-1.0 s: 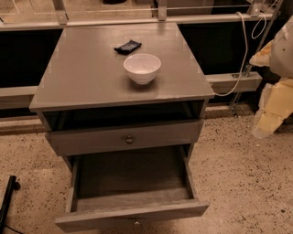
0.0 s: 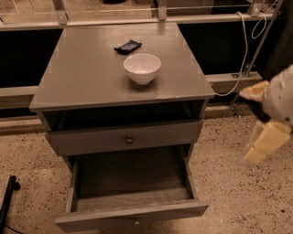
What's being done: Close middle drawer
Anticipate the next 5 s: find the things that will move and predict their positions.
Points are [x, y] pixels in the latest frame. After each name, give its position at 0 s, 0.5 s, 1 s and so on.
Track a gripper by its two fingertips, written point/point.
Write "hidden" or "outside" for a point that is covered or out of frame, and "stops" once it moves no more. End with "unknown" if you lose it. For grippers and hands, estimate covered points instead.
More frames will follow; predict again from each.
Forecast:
robot gripper with yellow fingers: [240, 94]/[243, 165] [229, 119]/[231, 187] [214, 133]/[216, 199] [195, 154]/[196, 213] [181, 181]/[184, 223] [178, 196]/[178, 212] [176, 204]/[176, 209] [167, 216]/[167, 220] [162, 223]/[162, 227] [158, 220]/[158, 223] [155, 212]/[155, 214]

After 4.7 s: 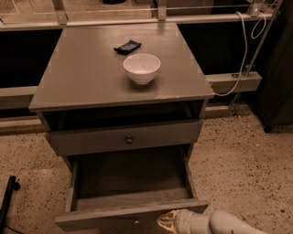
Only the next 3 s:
gray wooden drawer with metal knob: [131, 187] [131, 180] [130, 171] [130, 163] [130, 158] [130, 155] [130, 152]
robot gripper with yellow fingers: [157, 219]/[157, 222] [154, 208]/[154, 210] [148, 194]/[148, 196] [145, 185]/[145, 187] [144, 177]/[144, 180] [143, 171]/[143, 173] [141, 165]/[141, 167]

